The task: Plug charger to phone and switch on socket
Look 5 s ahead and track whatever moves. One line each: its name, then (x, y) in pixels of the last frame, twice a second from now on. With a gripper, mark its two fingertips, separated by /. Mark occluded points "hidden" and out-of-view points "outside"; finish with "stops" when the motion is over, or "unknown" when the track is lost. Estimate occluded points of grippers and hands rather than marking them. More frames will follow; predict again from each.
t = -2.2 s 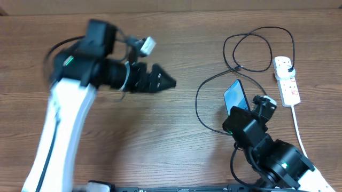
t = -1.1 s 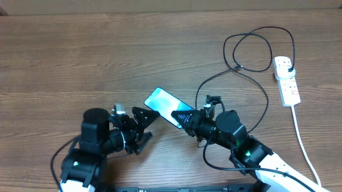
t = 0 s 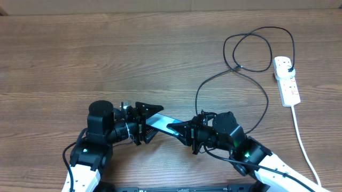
Galaxy smartphone: (165, 125) (164, 122) (162, 120) (156, 118) (155, 113) (161, 107) stops
robot's left gripper: (161, 124)/(162, 107) (164, 120)/(164, 113) (163, 116)/(163, 115) (157, 116)/(157, 115) (154, 105)/(154, 105) (164, 105)/(164, 105) stops
robot's right gripper: (169, 128)/(169, 128) (166, 125)/(166, 125) (166, 123)/(166, 125) (166, 118)/(168, 133) (177, 103)/(186, 115) (215, 82)/(225, 99) (223, 70)/(230, 86) (224, 65)/(230, 77) (223, 64)/(227, 72) (220, 71)/(220, 71) (213, 77)/(213, 77)

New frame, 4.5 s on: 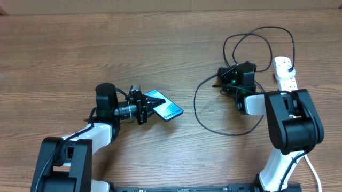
Galaxy smartphone: (163, 106) (163, 105) (160, 101) (152, 89) (156, 84) (144, 83) (144, 83) (144, 83) (144, 83) (145, 83) (156, 88)
black charging cable: (243, 75) (244, 77) (246, 81) (249, 89) (248, 90) (248, 91) (248, 91) (248, 91) (246, 91) (242, 92) (240, 94)
robot's left gripper: (165, 102)/(165, 102) (166, 104)/(166, 104) (162, 96)/(162, 96) (158, 82)/(157, 82) (162, 82)/(162, 82) (149, 79)/(149, 79) (149, 80)/(149, 79) (149, 80)/(149, 79) (149, 80)/(149, 80) (151, 80)/(150, 80) (163, 86)/(163, 86)
robot's right gripper: (221, 70)/(221, 71) (213, 77)/(213, 77) (212, 88)/(212, 88) (210, 130)/(210, 130) (200, 127)/(200, 127) (198, 130)/(207, 130) (195, 130)/(206, 131) (199, 132)/(204, 132) (200, 137)/(200, 137) (188, 139)/(188, 139) (177, 154)/(177, 154)

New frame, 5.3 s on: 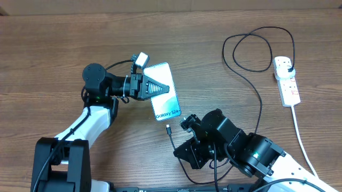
robot's right gripper: (176, 153)/(176, 153) (177, 149)/(177, 149) (178, 147)/(178, 147) (179, 148)/(179, 148) (178, 148)/(178, 148) (179, 146)/(179, 146) (177, 144)/(177, 144) (179, 141)/(179, 141) (177, 134)/(177, 134) (174, 135)/(180, 130) (175, 133)/(178, 131)

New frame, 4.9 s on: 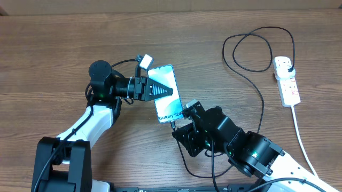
Galaxy smartphone: (166, 93) (166, 93) (164, 93) (166, 91) (168, 90) (172, 91) (176, 90) (178, 91) (170, 97) (161, 103) (156, 106)
robot's left gripper: (172, 91)/(172, 91) (172, 91)/(172, 91) (171, 91)/(171, 91) (174, 91)/(174, 91) (176, 89)/(176, 89) (178, 90)/(178, 90) (189, 79)/(189, 79) (180, 93)/(180, 92) (154, 98)/(154, 98) (161, 105)/(161, 105) (158, 105)/(162, 104)
robot's right gripper: (175, 133)/(178, 131) (172, 133)/(174, 131) (171, 129)/(171, 129) (172, 129)/(172, 129) (172, 127)/(172, 127) (169, 129)/(180, 121) (194, 145)/(216, 125) (202, 146)/(226, 129) (202, 144)/(226, 129) (204, 133)/(229, 121) (197, 121)/(224, 113)

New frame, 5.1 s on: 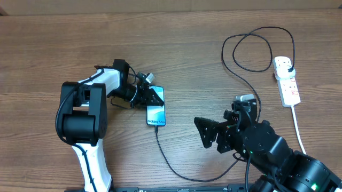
robot's left gripper: (158, 105)/(163, 103) (155, 105)/(165, 99) (150, 105)/(166, 98) (147, 106)/(166, 100) (144, 106)/(164, 99) (144, 105)/(164, 96) (145, 98)/(164, 90) (132, 98)/(155, 92) (103, 100)/(134, 96) (78, 125)/(112, 118) (77, 125)/(112, 118)
robot's right gripper: (198, 119)/(225, 113) (211, 114)/(239, 119) (213, 112)/(240, 119) (214, 113)/(241, 120) (215, 116)/(243, 123) (212, 116)/(240, 122) (208, 116)/(237, 123) (239, 119)/(242, 120) (293, 116)/(293, 116) (314, 94)/(314, 94) (295, 84)/(295, 84)

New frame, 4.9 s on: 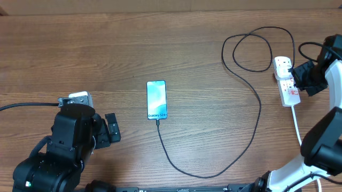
robot's left gripper: (77, 125)/(112, 118) (73, 128)/(108, 120) (59, 141)/(95, 130) (56, 148)/(92, 137) stops
robot's right gripper: (296, 84)/(296, 84) (298, 84)/(298, 84) (302, 82)/(302, 82) (298, 79)/(298, 79) (295, 77)/(295, 77) (296, 78)/(296, 78) (293, 81)/(293, 81) (293, 80)/(293, 80) (292, 80)/(292, 80) (292, 80)/(292, 80) (300, 75)/(300, 75)

